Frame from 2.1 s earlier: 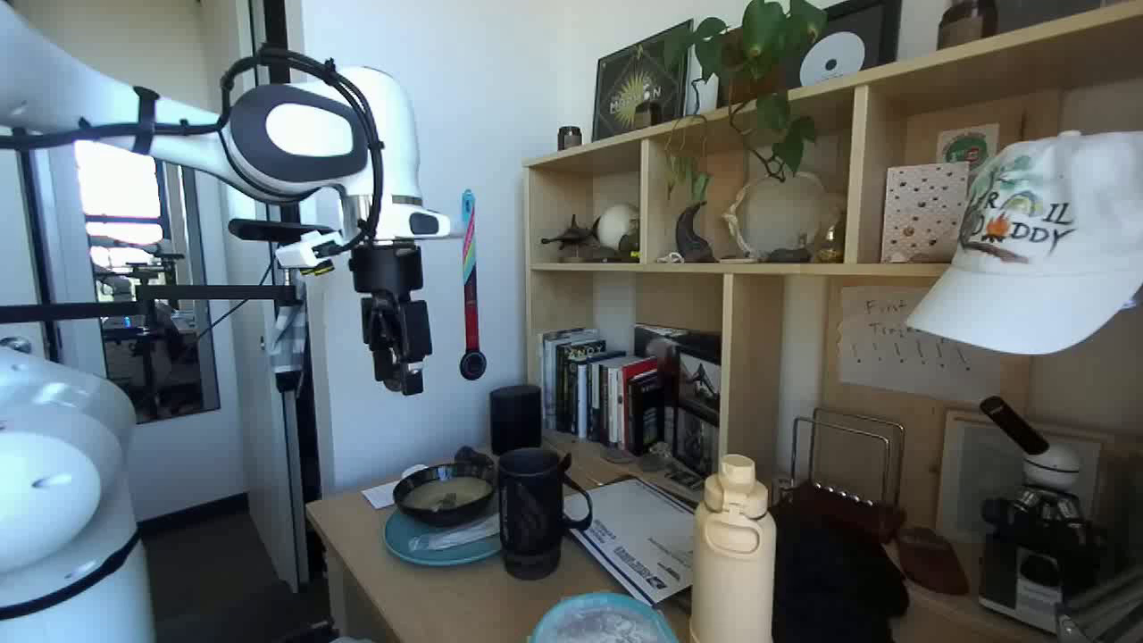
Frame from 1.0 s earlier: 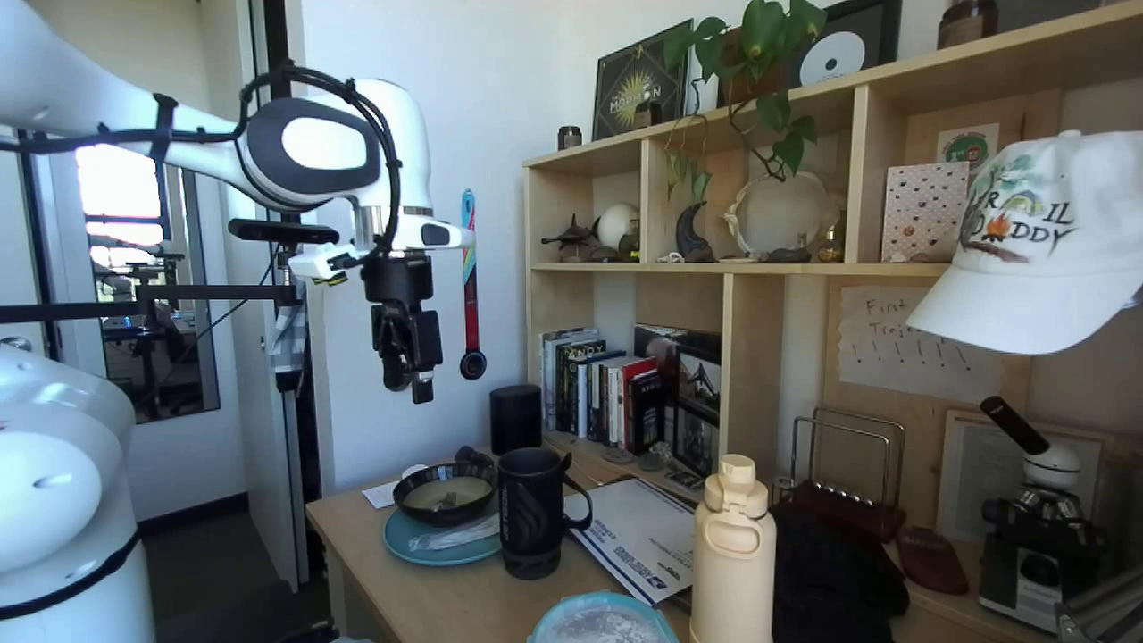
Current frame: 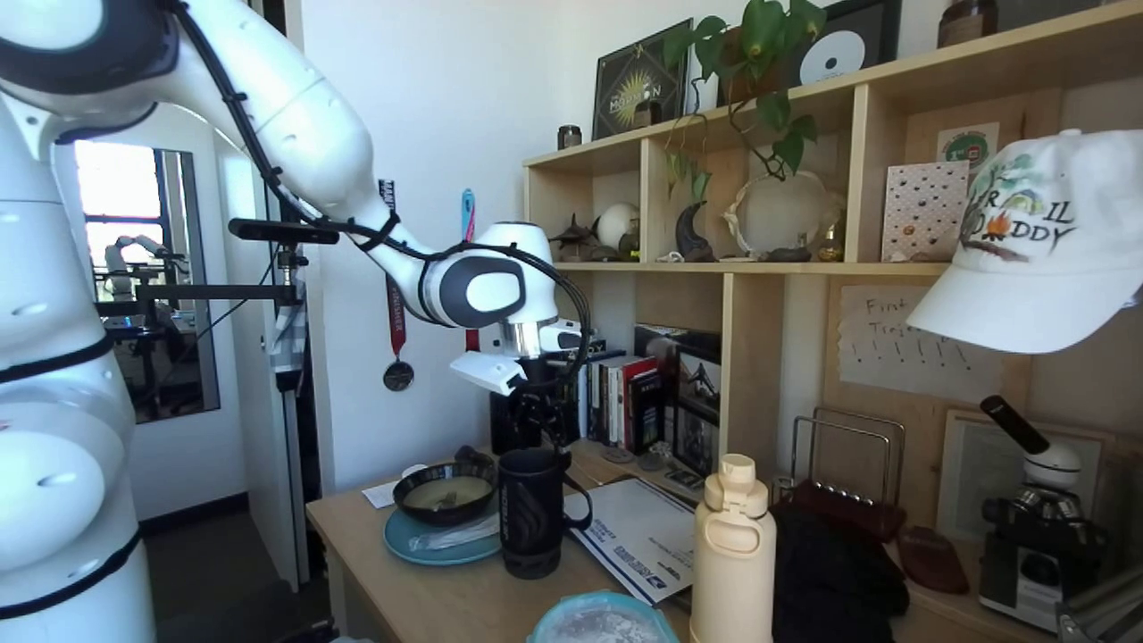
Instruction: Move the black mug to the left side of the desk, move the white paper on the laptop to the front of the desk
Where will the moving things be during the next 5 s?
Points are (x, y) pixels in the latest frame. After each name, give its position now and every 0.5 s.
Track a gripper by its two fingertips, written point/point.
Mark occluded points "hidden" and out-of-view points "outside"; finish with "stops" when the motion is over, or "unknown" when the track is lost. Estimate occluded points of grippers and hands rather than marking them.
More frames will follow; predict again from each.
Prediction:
black mug: (536, 511) (538, 510) (540, 509) (543, 482) (558, 436) (571, 427) (573, 439) (567, 447) stops
gripper: (564, 465)/(529, 448) (569, 508)/(537, 488) (566, 509)/(553, 500) (560, 484)/(558, 483) (570, 418)/(568, 418) (590, 413)/(588, 413) (585, 436)/(583, 435) (586, 442)/(579, 440) (603, 429)/(578, 422) (616, 406)/(587, 398) (628, 439)/(609, 422)

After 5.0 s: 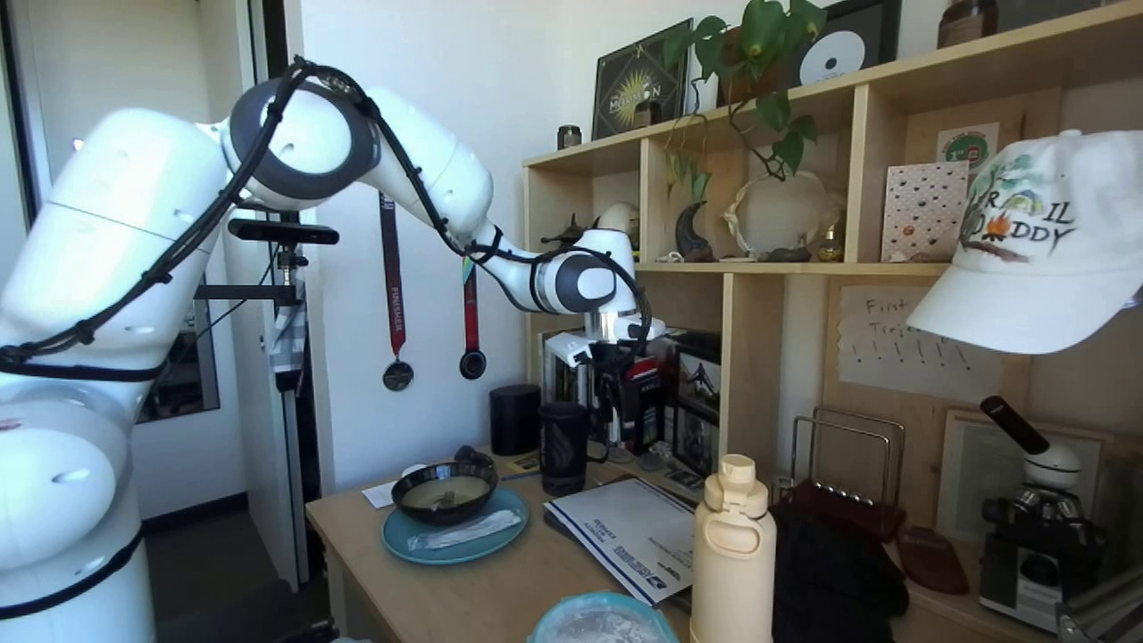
gripper: (628, 439)/(609, 422) (612, 533)/(612, 494) (593, 576)/(601, 529) (594, 574)/(603, 527) (597, 556)/(612, 511) (603, 555)/(629, 511) (621, 546)/(654, 502) (609, 574)/(650, 534) (626, 595)/(669, 553) (632, 592)/(671, 553) (635, 603)/(669, 570)

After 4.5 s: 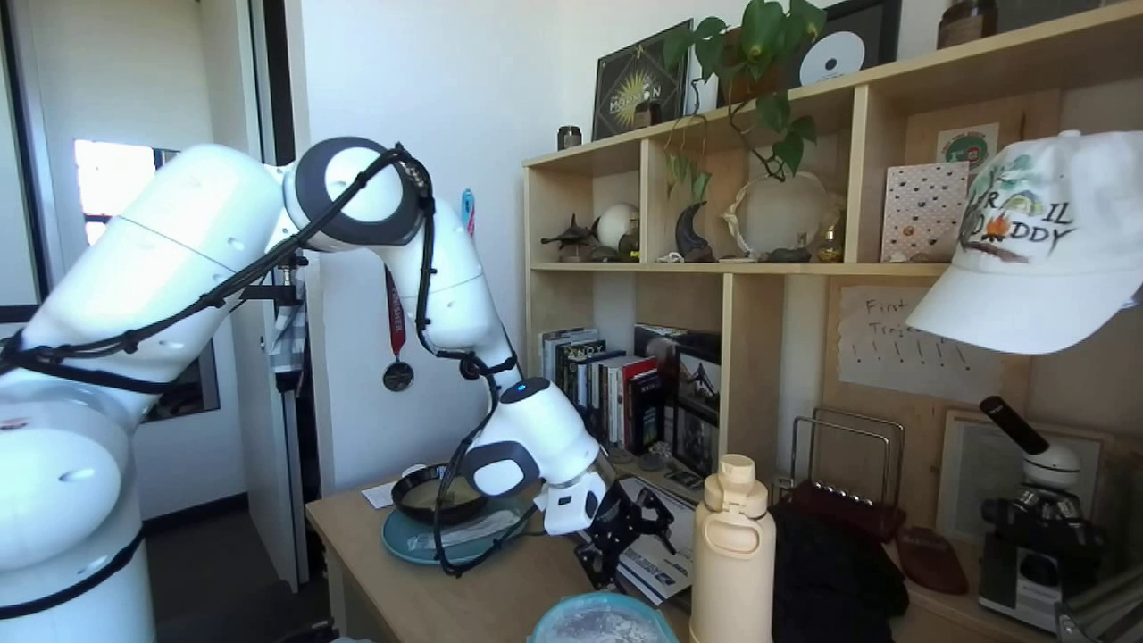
white paper envelope: (641, 532) (643, 531) (645, 530) (644, 529) (637, 537) (625, 540) (609, 535) (591, 543) (576, 550) (563, 564) (558, 576)
gripper: (630, 594)/(671, 553) (637, 603)/(669, 571) (655, 590)/(663, 582) (658, 584)/(661, 581) (654, 587)/(657, 584) (649, 589)/(652, 586) (640, 559)/(642, 555) (601, 588)/(603, 585) (578, 591)/(581, 587) (554, 622)/(558, 618) outside

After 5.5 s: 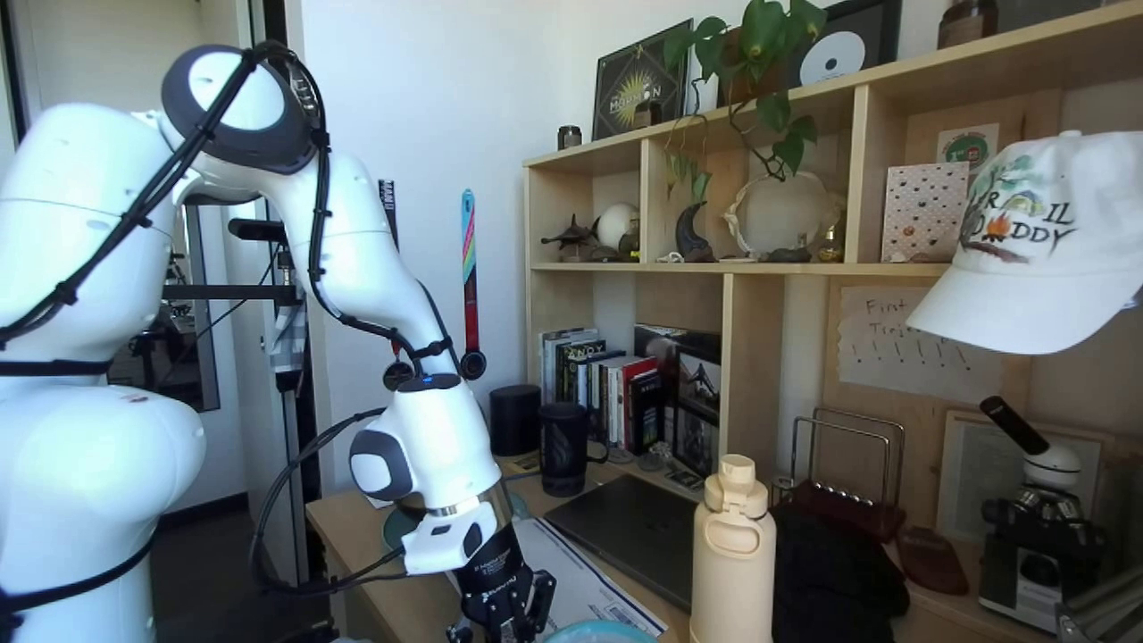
white paper envelope: (555, 586) (549, 609) stops
gripper: outside outside outside outside outside/(582, 610) (577, 567)/(608, 512) (602, 546)/(617, 495) (635, 516)/(636, 475) (633, 455)/(635, 425) (612, 439)/(621, 416) unknown

